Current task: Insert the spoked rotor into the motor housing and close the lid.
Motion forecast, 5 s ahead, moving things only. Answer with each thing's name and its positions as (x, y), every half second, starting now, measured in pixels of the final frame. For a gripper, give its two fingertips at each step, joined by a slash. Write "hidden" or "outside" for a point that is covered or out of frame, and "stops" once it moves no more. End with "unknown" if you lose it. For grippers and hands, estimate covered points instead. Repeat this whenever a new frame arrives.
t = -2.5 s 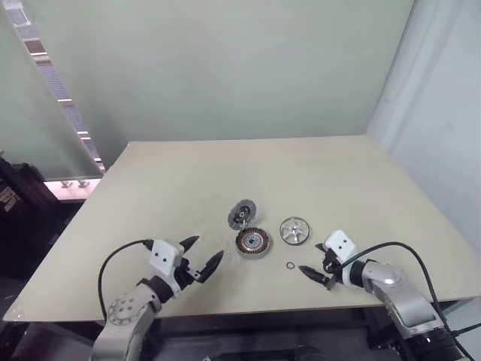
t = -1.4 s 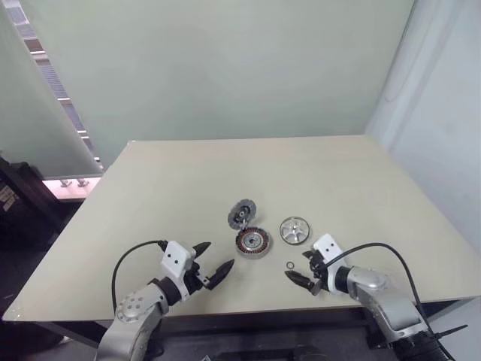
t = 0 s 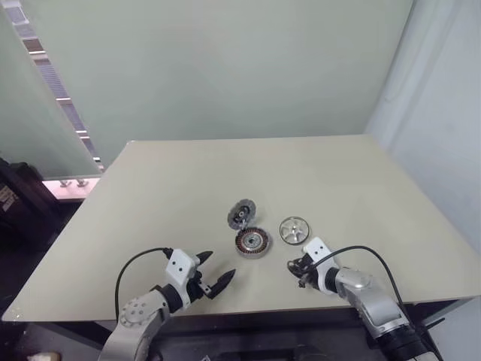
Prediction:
small black ring washer: (290, 265) (266, 236) (250, 237) (248, 241) stops
left gripper: (213, 252)/(235, 269) (210, 247)/(233, 265) (207, 246)/(229, 262) (204, 248)/(227, 264) (203, 247)/(227, 263) (203, 246)/(227, 262) stops
right gripper: (288, 267)/(292, 262) (265, 238)/(268, 234) (248, 236)/(251, 233) (247, 241)/(250, 238) stops

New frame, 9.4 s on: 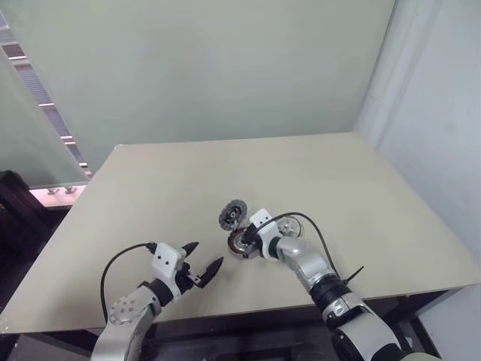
silver spoked rotor: (286, 229) (286, 229) (286, 229) (286, 229) (286, 227) (286, 226) (265, 224) (256, 228) (250, 233) (245, 238) (244, 239)
left gripper: (199, 242)/(223, 256) (201, 241)/(224, 256) (209, 239)/(232, 255) (216, 239)/(238, 256) (216, 240)/(238, 256) (216, 241)/(238, 257) (215, 240)/(238, 256) (213, 241)/(236, 256) (212, 240)/(234, 256) stops
right gripper: (241, 241)/(247, 234) (246, 232)/(253, 225) (284, 211)/(292, 218) (295, 223)/(300, 229) (294, 227)/(297, 232) (293, 230)/(295, 234) (272, 230)/(274, 233) (264, 232)/(266, 236) (256, 236)/(259, 240) (253, 240)/(255, 244) (250, 241)/(253, 242)

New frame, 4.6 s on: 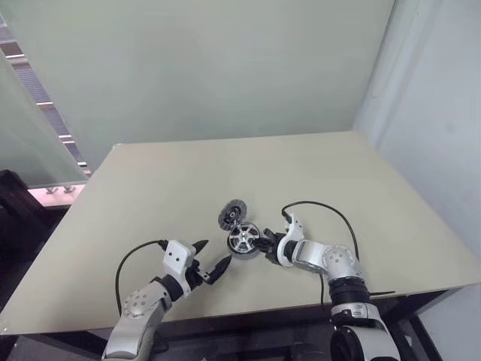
silver spoked rotor: (244, 238) (244, 239) (244, 239) (243, 241) (243, 241) (243, 241) (244, 241) (248, 238) (253, 241) (254, 263) (249, 262)
motor housing with copper coils: (244, 243) (245, 243) (245, 243) (244, 244) (245, 243) (245, 243) (246, 243) (249, 241) (254, 244) (256, 267) (250, 265)
round gray motor lid: (232, 215) (233, 215) (234, 215) (233, 216) (234, 216) (234, 216) (235, 215) (248, 216) (259, 214) (268, 235) (269, 238)
left gripper: (209, 240)/(232, 255) (209, 239)/(232, 254) (209, 239)/(232, 254) (209, 239)/(232, 254) (208, 241)/(231, 256) (207, 242)/(230, 257) (204, 242)/(227, 257) (200, 240)/(223, 254) (198, 238)/(222, 253) (207, 236)/(231, 250) (201, 256)/(222, 271)
right gripper: (253, 241)/(255, 244) (250, 241)/(252, 241) (247, 240)/(250, 238) (243, 240)/(247, 236) (244, 244)/(247, 237) (245, 248)/(246, 238) (245, 249)/(246, 239) (245, 253)/(247, 234) (247, 255)/(250, 235) (249, 270)/(257, 251) (240, 269)/(252, 250)

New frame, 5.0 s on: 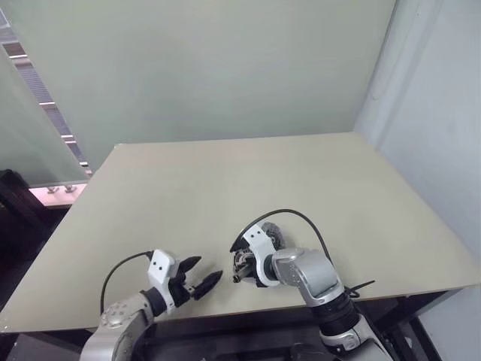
round gray motor lid: (269, 238) (266, 238) (264, 238) (260, 238) (255, 245) (251, 253) (247, 259) stops
left gripper: (201, 256)/(222, 271) (198, 256)/(219, 269) (194, 255)/(216, 268) (192, 255)/(213, 267) (197, 257)/(214, 266) (202, 259)/(215, 266) (210, 262)/(214, 265) (216, 262)/(218, 264) (214, 267)/(215, 269) (211, 271)/(213, 272) (213, 272)/(214, 274)
right gripper: (240, 269)/(252, 250) (230, 264)/(246, 245) (220, 260)/(239, 241) (213, 239)/(234, 219) (223, 246)/(243, 225) (232, 253)/(251, 231) (241, 262)/(256, 240) (243, 263)/(250, 237) (242, 261)/(245, 244) (240, 257)/(242, 253) (244, 265)/(245, 248)

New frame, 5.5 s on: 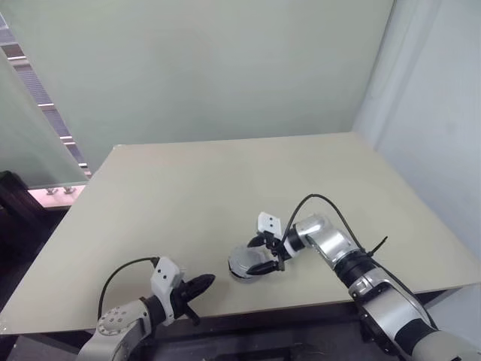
left gripper: (213, 275)/(215, 277) (213, 274)/(215, 275) (213, 274)/(215, 275) (214, 274)/(216, 275) (217, 273)/(219, 275) (220, 272)/(221, 274) (227, 268)/(229, 270) (235, 264)/(237, 266) (239, 262)/(241, 264) stops
right gripper: (246, 272)/(247, 246) (244, 269)/(248, 243) (244, 272)/(246, 246) (242, 270)/(244, 247) (240, 268)/(245, 246) (240, 268)/(245, 245) (242, 269)/(249, 245) (245, 270)/(253, 245) (250, 255)/(257, 241) (258, 239)/(265, 245) (260, 247)/(274, 256)

